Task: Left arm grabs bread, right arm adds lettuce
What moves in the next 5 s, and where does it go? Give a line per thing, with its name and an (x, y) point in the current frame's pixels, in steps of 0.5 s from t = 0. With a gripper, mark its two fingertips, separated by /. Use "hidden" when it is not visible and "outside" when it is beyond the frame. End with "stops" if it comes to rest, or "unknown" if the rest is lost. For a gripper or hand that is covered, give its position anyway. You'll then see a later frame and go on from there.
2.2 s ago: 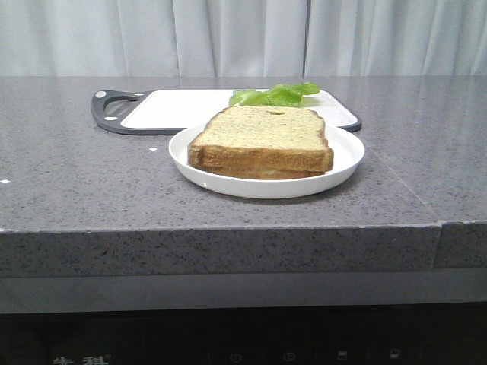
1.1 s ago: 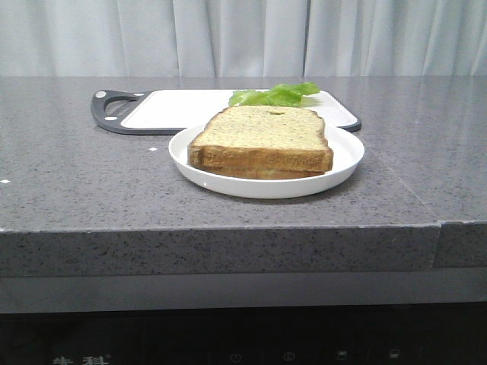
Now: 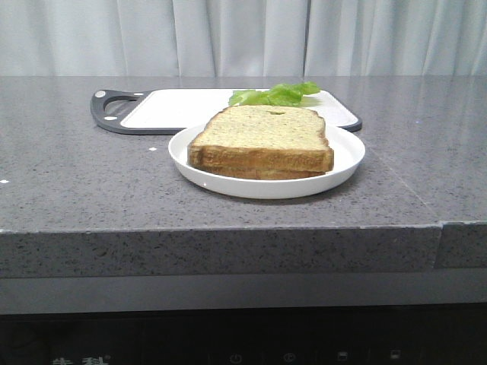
slice of toast bread: (262, 138) (262, 138) (262, 138) (262, 138) (263, 137) (249, 121) (178, 53) (71, 32) (56, 26) (44, 21) (44, 22)
left gripper: outside outside outside (190, 122)/(253, 118) (214, 130)/(247, 127) (221, 126)/(235, 119) outside outside outside outside outside
right gripper: outside outside outside outside outside outside outside outside outside (298, 65)/(306, 69) (301, 82)/(308, 86)

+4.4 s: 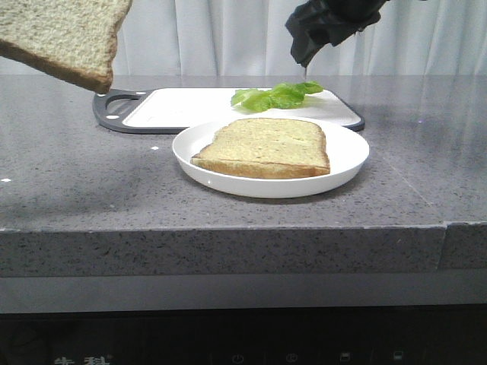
slice of toast bread: (44, 21) (44, 22) (44, 23) (44, 24) (44, 24) (44, 24) (44, 24) (45, 24) (74, 20) (204, 8) (283, 32)
green lettuce leaf: (275, 97) (277, 97) (279, 97) (279, 44) (276, 46) (266, 95) (266, 125) stops
right gripper: (298, 62)/(305, 66) (300, 78)/(308, 82) (303, 95)/(311, 99) (305, 51)/(312, 56) (309, 57)/(318, 64) (299, 102)/(309, 110) (290, 111)/(300, 120) (288, 72)/(300, 82) outside outside outside

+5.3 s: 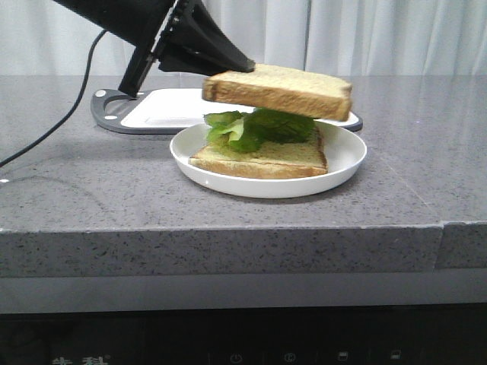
slice of toast bread: (277, 91) (264, 106) (261, 108) stops
left gripper: (234, 81)/(253, 68) (221, 93)/(238, 79) (173, 51)/(193, 35) outside outside outside outside outside outside outside outside

